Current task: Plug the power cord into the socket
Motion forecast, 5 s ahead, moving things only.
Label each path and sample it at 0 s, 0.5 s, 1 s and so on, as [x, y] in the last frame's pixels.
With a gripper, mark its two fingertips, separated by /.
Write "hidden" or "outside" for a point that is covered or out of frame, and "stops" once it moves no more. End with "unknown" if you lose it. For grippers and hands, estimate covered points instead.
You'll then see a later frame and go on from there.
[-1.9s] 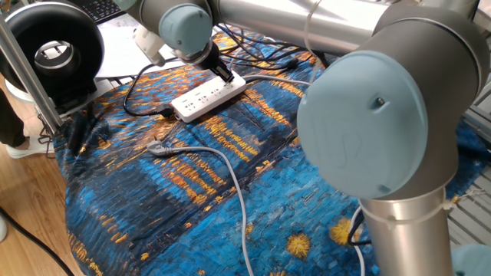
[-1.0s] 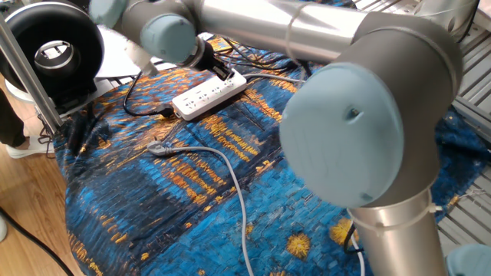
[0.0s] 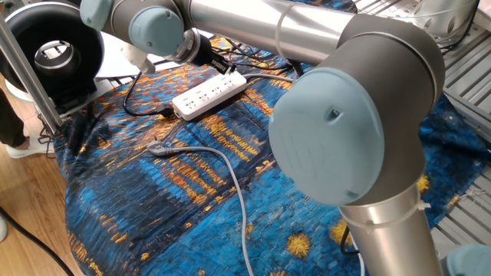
gripper: [233, 64]/[232, 63] [232, 66]/[232, 66] [230, 69]/[230, 69] [229, 69]/[229, 69] [229, 71]/[229, 70] [229, 72]/[229, 72] [229, 73]/[229, 73] [228, 74]/[228, 74] stops

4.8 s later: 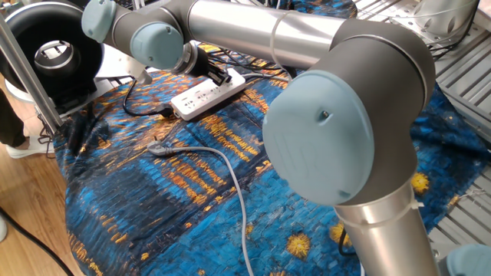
gripper: [227, 76]/[227, 76] [226, 78]/[226, 77] [225, 79]/[224, 79] [225, 74]/[225, 74] [224, 74]/[224, 74] [224, 79]/[223, 78] [226, 83]/[216, 75] [229, 72]/[220, 66] [217, 66]/[208, 60] [208, 70]/[199, 63] [218, 74]/[209, 68]

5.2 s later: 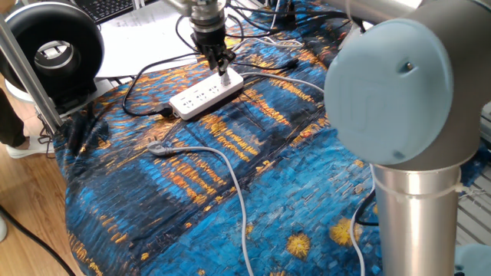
gripper: [223, 74]/[214, 67] [225, 77]/[218, 71] [227, 78]/[220, 72] [229, 78]/[223, 73] [229, 79]/[223, 75] [226, 77]/[226, 77] [225, 80]/[224, 80] [225, 82]/[224, 81] [229, 84]/[214, 75] [229, 82]/[214, 73] [219, 72]/[219, 72]

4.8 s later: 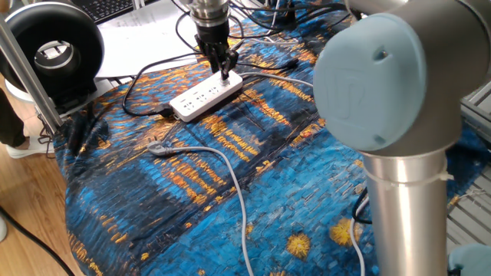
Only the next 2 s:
gripper: [223, 77]/[218, 74] [211, 68]/[210, 68] [198, 59]/[198, 59] stops

